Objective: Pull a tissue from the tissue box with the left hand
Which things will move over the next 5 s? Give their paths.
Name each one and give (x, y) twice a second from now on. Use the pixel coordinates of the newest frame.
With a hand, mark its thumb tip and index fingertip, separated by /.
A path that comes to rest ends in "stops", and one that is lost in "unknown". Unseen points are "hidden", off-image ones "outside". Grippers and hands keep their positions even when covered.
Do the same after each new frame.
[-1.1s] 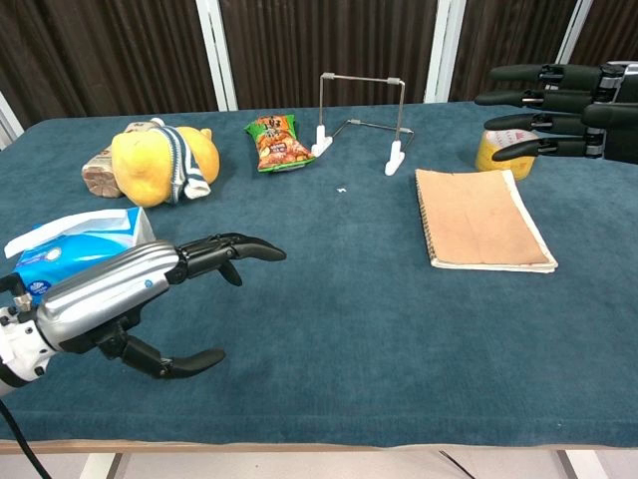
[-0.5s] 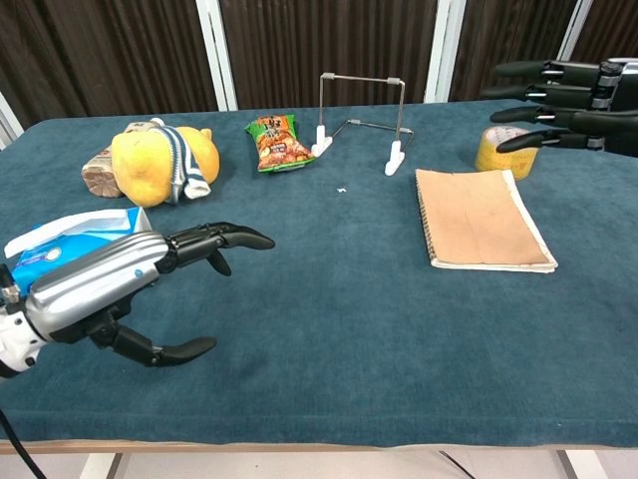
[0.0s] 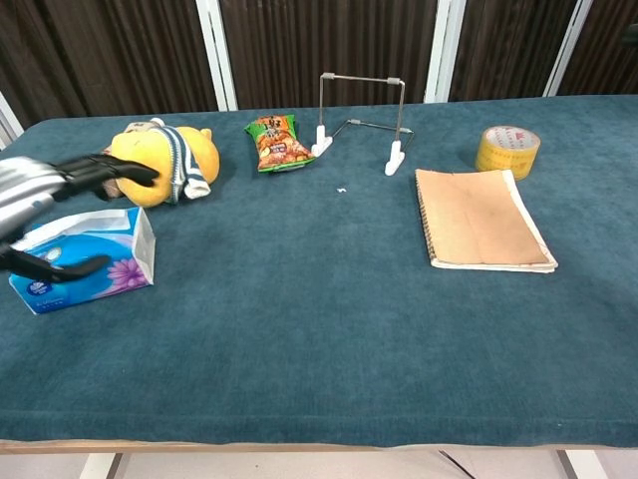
white tissue: (70, 229) (70, 229) (70, 229) (71, 224) (71, 224) (70, 226) (67, 222) (57, 202) (27, 197) (6, 227) (7, 243)
left robot hand: (109, 259)/(107, 199) (7, 242)/(52, 172) (0, 255)/(25, 186) (17, 252)/(39, 203) (42, 260)/(64, 212) (60, 245)/(68, 219) (58, 222)/(58, 212) outside outside outside outside

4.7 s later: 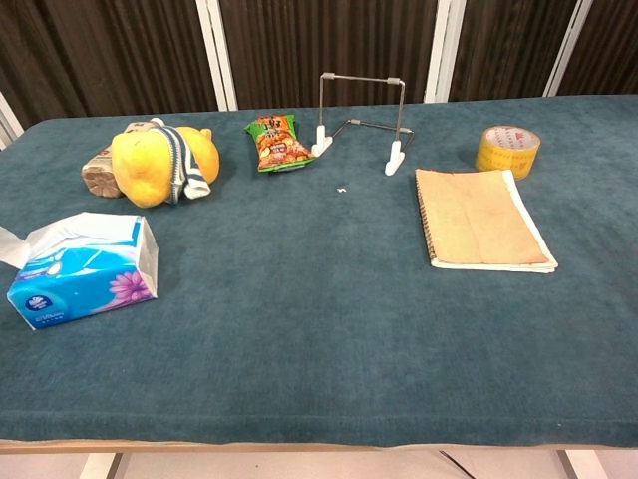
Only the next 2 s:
white tissue: (3, 243) (9, 242) (3, 311) (5, 317) (5, 317)

